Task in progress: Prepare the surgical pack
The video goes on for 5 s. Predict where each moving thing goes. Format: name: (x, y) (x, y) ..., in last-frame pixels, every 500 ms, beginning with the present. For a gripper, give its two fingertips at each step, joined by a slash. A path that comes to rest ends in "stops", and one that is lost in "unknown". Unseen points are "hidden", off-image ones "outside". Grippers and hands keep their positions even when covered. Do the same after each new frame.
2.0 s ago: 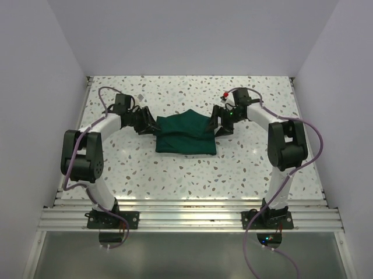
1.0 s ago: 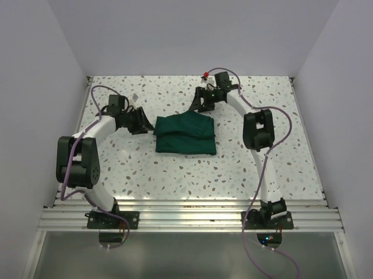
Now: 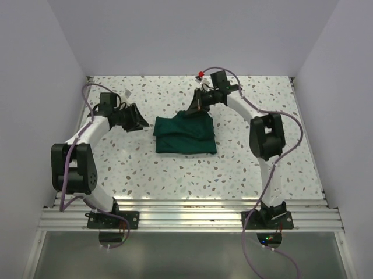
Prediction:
green cloth-wrapped surgical pack: (185, 134) (184, 137) (185, 142) (185, 144) (184, 144) (183, 142) (178, 133) (177, 131) stops
robot's left gripper: (143, 128)/(148, 125) (141, 126)/(146, 123) (148, 130)/(151, 128) (160, 144)/(161, 143) (154, 154)/(156, 152) (143, 144)/(147, 143) (149, 142)/(157, 142) (171, 145)/(181, 149) (168, 144)/(177, 150) (170, 144)/(178, 149) (172, 145)/(173, 145)
robot's right gripper: (186, 114)/(186, 114) (189, 158)/(192, 158) (198, 128)/(210, 130) (204, 147)/(204, 147) (213, 158)/(213, 158) (212, 158)/(212, 158) (198, 121)/(205, 124) (215, 137)/(231, 143) (219, 148)/(234, 154) (218, 148)/(233, 154) (217, 147)/(232, 152)

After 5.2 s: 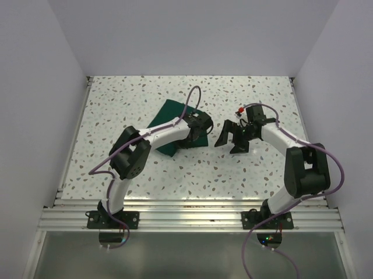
robot's left gripper: (174, 143)/(174, 144) (179, 139)/(179, 139) (179, 136)/(179, 136) (180, 135)/(180, 136) (180, 135)/(180, 135) (180, 138)/(180, 138) (181, 138)/(182, 138) (183, 143)/(184, 144) (181, 144)/(189, 149) (176, 127)/(185, 129) (181, 132)/(188, 135)
robot's right gripper: (215, 146)/(229, 152) (201, 140)/(207, 145) (194, 134)/(195, 135) (182, 132)/(182, 132) (170, 132)/(170, 132) (194, 126)/(194, 126) (190, 127)/(190, 127) (182, 122)/(182, 122) (202, 122)/(202, 122) (197, 124)/(197, 125) (183, 130)/(183, 130)

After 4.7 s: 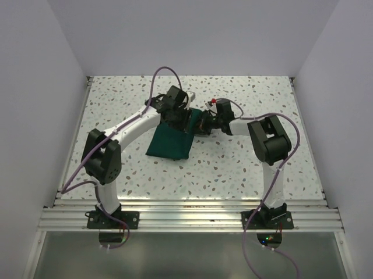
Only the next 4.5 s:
robot's left gripper: (180, 129)/(188, 131) (181, 132)/(188, 135) (183, 139)/(185, 139) (183, 146)/(184, 146) (187, 153)/(188, 153) (184, 162)/(185, 162) (167, 146)/(169, 146) (150, 153)/(155, 153) (145, 156)/(153, 155) (145, 163)/(157, 161)
robot's right gripper: (188, 131)/(188, 131) (183, 130)/(183, 130) (203, 118)/(203, 118) (188, 123)/(188, 123) (193, 119)/(193, 119) (189, 131)/(189, 131) (203, 136)/(204, 136) (193, 164)/(193, 164) (180, 152)/(183, 153) (203, 159)/(219, 162)

